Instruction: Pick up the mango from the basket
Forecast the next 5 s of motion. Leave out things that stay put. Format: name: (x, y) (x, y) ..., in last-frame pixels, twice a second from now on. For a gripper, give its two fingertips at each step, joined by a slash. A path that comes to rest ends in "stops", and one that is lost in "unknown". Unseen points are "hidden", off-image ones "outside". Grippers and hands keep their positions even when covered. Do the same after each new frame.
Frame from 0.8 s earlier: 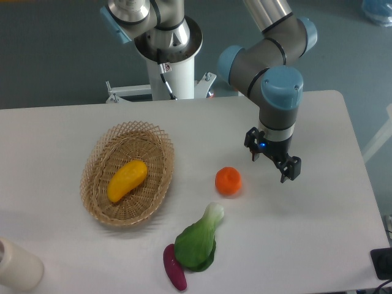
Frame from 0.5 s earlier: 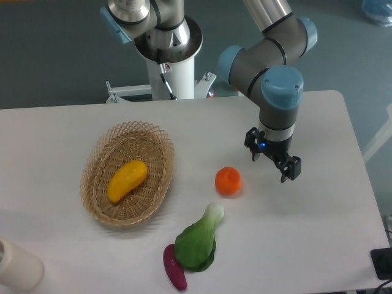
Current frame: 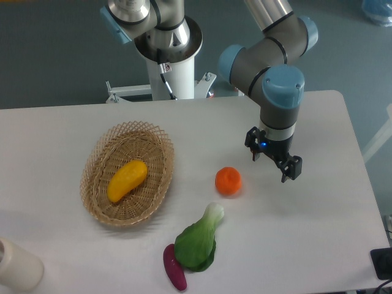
yellow mango: (127, 181) (127, 181) (127, 181) (127, 181) (127, 181) (127, 181) (127, 181) (127, 181) (126, 181) (132, 184) (161, 189)
gripper: (284, 179)/(258, 159) (281, 178)/(254, 159) (261, 187)/(233, 169) (210, 189)/(183, 169) (155, 184)/(130, 162) (142, 187)/(115, 169) (144, 182)/(118, 165) (142, 182)/(117, 165) (138, 181)/(122, 171) (138, 183)/(125, 175) (173, 185)/(159, 178)

